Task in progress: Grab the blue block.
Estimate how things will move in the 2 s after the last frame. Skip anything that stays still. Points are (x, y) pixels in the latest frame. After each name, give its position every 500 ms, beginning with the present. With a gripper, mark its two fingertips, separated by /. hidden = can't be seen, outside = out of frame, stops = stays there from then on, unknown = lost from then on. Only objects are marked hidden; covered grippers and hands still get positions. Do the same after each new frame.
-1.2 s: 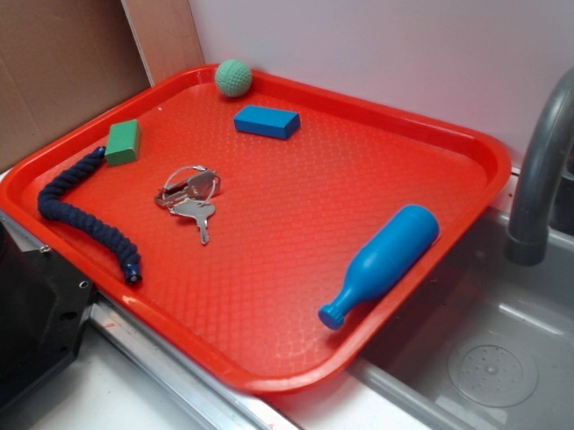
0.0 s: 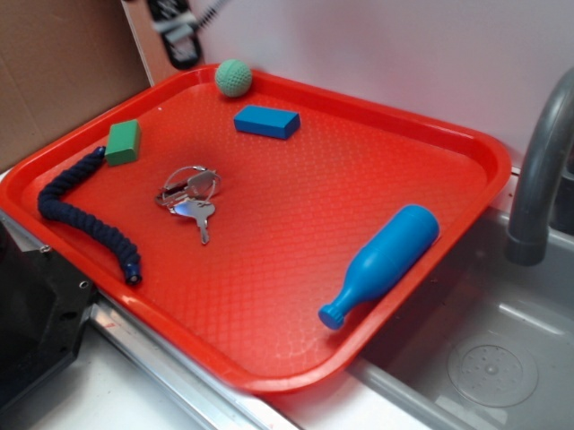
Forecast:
blue block: (266, 122) (266, 123) (265, 125) (264, 128) (215, 81)
robot's right gripper: (187, 41)/(197, 62) (263, 97)/(265, 127) (276, 117)/(273, 145) (274, 120)/(271, 144) (221, 70)/(234, 85)

